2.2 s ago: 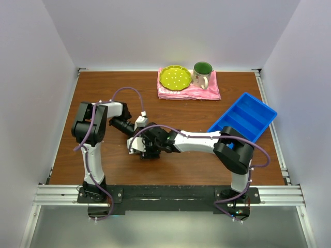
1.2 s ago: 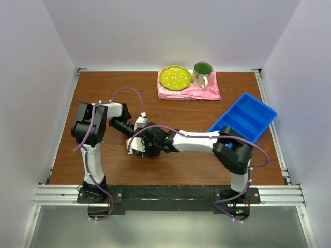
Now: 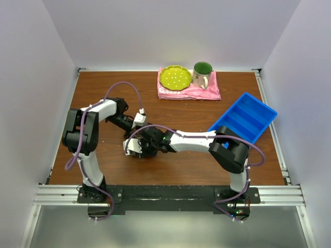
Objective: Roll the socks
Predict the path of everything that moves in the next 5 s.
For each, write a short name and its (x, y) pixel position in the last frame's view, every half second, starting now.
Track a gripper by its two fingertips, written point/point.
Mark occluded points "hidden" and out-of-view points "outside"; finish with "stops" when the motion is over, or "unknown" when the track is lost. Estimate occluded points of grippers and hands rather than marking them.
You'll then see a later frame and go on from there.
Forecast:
grey socks: hidden (137, 148) (137, 148) (137, 148) (137, 149) (136, 152) (137, 153) (138, 154) (138, 156) stops
robot's left gripper: (146, 133)/(141, 147) (136, 120)/(135, 135) (136, 131)/(134, 144) (140, 137)/(138, 144) (139, 144)/(137, 149) (134, 153)/(134, 153) (141, 152)/(141, 152) (145, 153)/(145, 153) (160, 125)/(158, 140) (134, 98)/(140, 115) (126, 126)/(127, 143)
robot's right gripper: (144, 155)/(143, 150) (142, 156)/(142, 152) (142, 156)/(142, 152) (142, 156)/(142, 152) (142, 156)/(142, 152) (142, 158)/(141, 153) (144, 160)/(143, 155) (146, 162)/(145, 158) (145, 162)/(144, 158) (144, 162)/(143, 158) (141, 161)/(141, 157)

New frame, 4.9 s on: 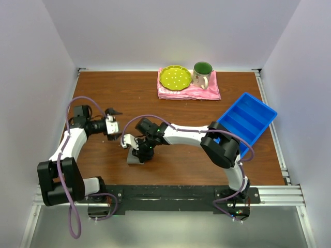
grey socks: (136, 156) (136, 156) (136, 156) (136, 155) (137, 154) (139, 152) (141, 153) (142, 153) stops
robot's left gripper: (122, 114)/(125, 131) (129, 147)/(127, 165) (133, 154)/(130, 168) (134, 154)/(132, 163) (134, 156)/(133, 159) (135, 152)/(134, 155) (136, 153)/(135, 156) (137, 153)/(136, 156) (138, 153)/(137, 155) (138, 153)/(137, 156) (138, 139)/(134, 157)
robot's right gripper: (142, 161)/(141, 157) (141, 160)/(141, 156) (141, 159)/(141, 156) (141, 159)/(140, 156) (141, 159)/(141, 155) (145, 139)/(146, 129) (141, 145)/(142, 137) (141, 157)/(141, 152) (140, 157)/(141, 153) stops

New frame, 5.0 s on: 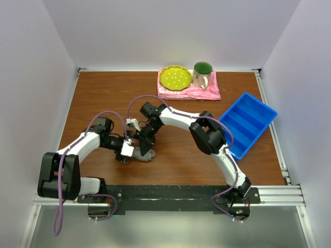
grey socks: (143, 154) (148, 142) (168, 114) (208, 95) hidden hidden hidden hidden hidden hidden hidden
blue divided bin: (241, 127) (241, 127) (241, 127) (241, 127) (241, 127) (240, 128) (233, 127) (218, 122) (206, 118) stops
robot's left gripper: (138, 139)/(134, 157) (130, 129)/(130, 148) (133, 125)/(133, 144) (160, 108)/(161, 124) (203, 105)/(205, 122) (216, 117)/(219, 134) (208, 111)/(211, 128) (186, 101)/(190, 117) (172, 89)/(178, 105) (189, 99)/(192, 118) (189, 123)/(188, 141)
robot's right gripper: (142, 155)/(142, 154) (146, 143)/(146, 142) (165, 117)/(166, 115) (206, 96)/(208, 94) (241, 99)/(244, 98) (251, 102)/(254, 101) (249, 101)/(252, 101) (248, 101)/(251, 100) (246, 101)/(249, 100) (245, 101)/(248, 101) (244, 102)/(247, 101)

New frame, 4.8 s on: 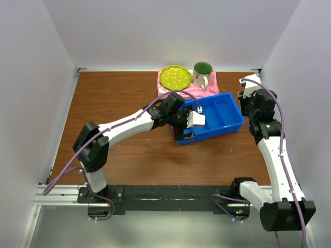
grey socks: hidden hidden (233, 107) (220, 108) (208, 107) (200, 108) (197, 111) (198, 113) stops
blue divided bin: (206, 118) (206, 118) (203, 117) (196, 116) (192, 116) stops
robot's left gripper: (190, 120)/(190, 138) (186, 126)/(185, 143) (177, 126)/(176, 143) (168, 121)/(168, 137) (163, 118)/(164, 135) (167, 109)/(168, 127) (159, 107)/(163, 125) (150, 110)/(154, 128) stops
robot's right gripper: (244, 102)/(247, 101) (243, 103)/(246, 102) (232, 107)/(235, 106) (219, 111)/(221, 111) (203, 103)/(206, 102) (199, 106)/(202, 106) (197, 111)/(199, 111) (196, 112)/(199, 112) (196, 114)/(199, 113) (192, 115)/(202, 112) (190, 106)/(204, 102)

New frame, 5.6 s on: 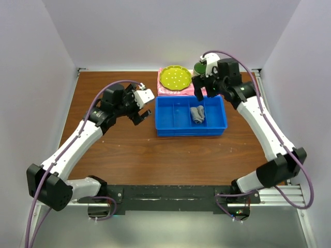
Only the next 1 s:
robot's left gripper: (137, 97)/(147, 114) (130, 83)/(142, 102) (120, 80)/(134, 103)
robot's right gripper: (195, 93)/(213, 84) (210, 100)/(229, 82) (217, 116)/(234, 92)

